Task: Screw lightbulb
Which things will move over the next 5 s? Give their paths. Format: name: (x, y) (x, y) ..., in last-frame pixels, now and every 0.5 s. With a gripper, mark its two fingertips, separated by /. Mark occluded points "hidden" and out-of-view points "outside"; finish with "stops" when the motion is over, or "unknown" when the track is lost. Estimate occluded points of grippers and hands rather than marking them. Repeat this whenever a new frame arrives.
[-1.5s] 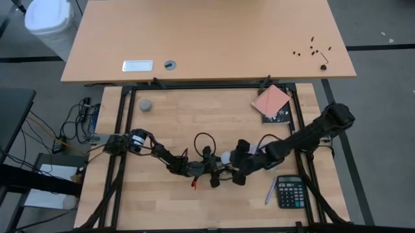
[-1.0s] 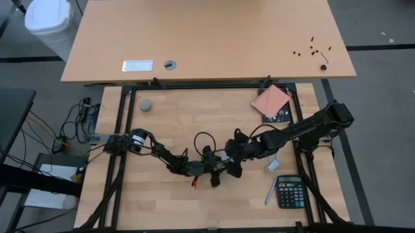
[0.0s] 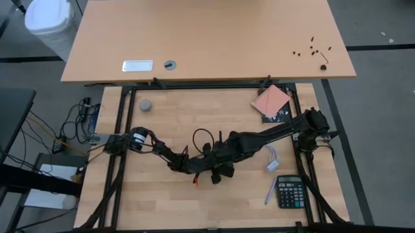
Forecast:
robot's right gripper: (224, 163)/(228, 149) (225, 154)/(230, 142) (224, 152)/(230, 141) (224, 153)/(234, 144) (223, 153)/(233, 146) (225, 152)/(232, 144) (229, 155)/(230, 144) (226, 156)/(228, 146) (225, 158)/(228, 147) stops

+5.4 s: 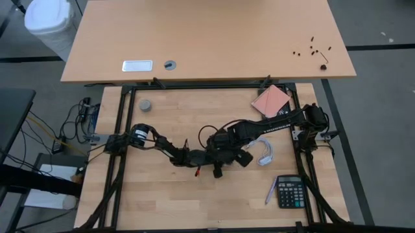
robot's right gripper: (233, 156)/(224, 148) (233, 157)/(224, 148) (230, 162)/(230, 145) (221, 155)/(232, 144) (220, 155)/(232, 146) (220, 158)/(231, 149) (222, 157)/(230, 149) (223, 156)/(233, 147) (223, 153)/(233, 144) (221, 156)/(232, 147) (226, 156)/(234, 147)

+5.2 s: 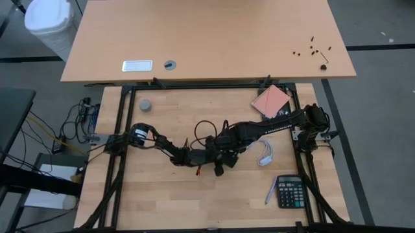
white lightbulb: hidden hidden hidden (227, 149) (226, 149) (227, 150) (227, 152) (228, 155) (229, 157) stops
robot's left gripper: (229, 149)/(232, 156) (229, 150)/(231, 157) (229, 150)/(231, 157) (229, 150)/(231, 157) (229, 149)/(231, 156) (229, 150)/(231, 157) (229, 150)/(231, 157) (230, 155)/(232, 163) (232, 159)/(232, 167) stops
robot's right gripper: (232, 156)/(239, 146) (238, 163)/(243, 152) (233, 166)/(241, 156) (228, 159)/(236, 150) (219, 154)/(226, 143) (218, 151)/(225, 141) (218, 151)/(224, 143) (219, 160)/(222, 151) (223, 167)/(221, 159) (225, 170)/(222, 158) (239, 166)/(239, 154)

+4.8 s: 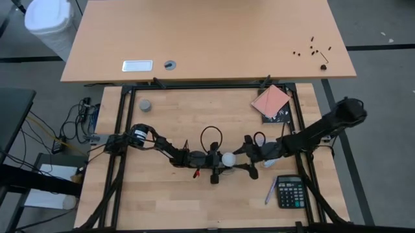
robot's left gripper: (231, 159)/(232, 167) (231, 159)/(232, 166) (231, 155)/(232, 163) (231, 155)/(232, 163) (231, 155)/(232, 163) (231, 156)/(232, 163) (231, 156)/(232, 163) (230, 153)/(232, 161) stops
robot's right gripper: (232, 166)/(231, 154) (240, 163)/(245, 153) (232, 178)/(238, 169) (231, 168)/(238, 161) (228, 173)/(235, 164) (229, 169)/(239, 158) (225, 162)/(235, 151) (223, 159)/(233, 145) (221, 156)/(231, 143) (221, 156)/(230, 142) (222, 161)/(232, 148)

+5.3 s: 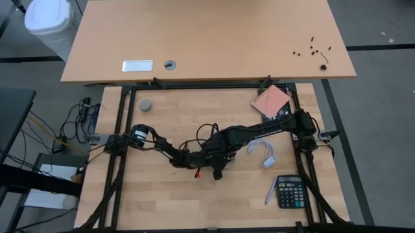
robot's right gripper: (221, 161)/(231, 149) (222, 158)/(231, 145) (221, 158)/(229, 144) (223, 159)/(229, 149) (226, 161)/(228, 150) (231, 161)/(226, 150) (234, 156)/(224, 150) (231, 162)/(222, 148) (227, 159)/(234, 144) (223, 159)/(231, 145) (221, 156)/(230, 142)

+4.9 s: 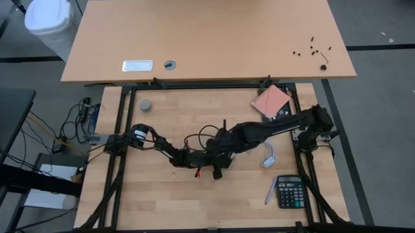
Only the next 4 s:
robot's right gripper: (221, 155)/(230, 141) (225, 156)/(234, 142) (227, 161)/(236, 148) (224, 154)/(233, 141) (232, 157)/(241, 145) (224, 157)/(232, 143) (238, 151)/(247, 138) (227, 160)/(234, 146) (230, 153)/(238, 139)

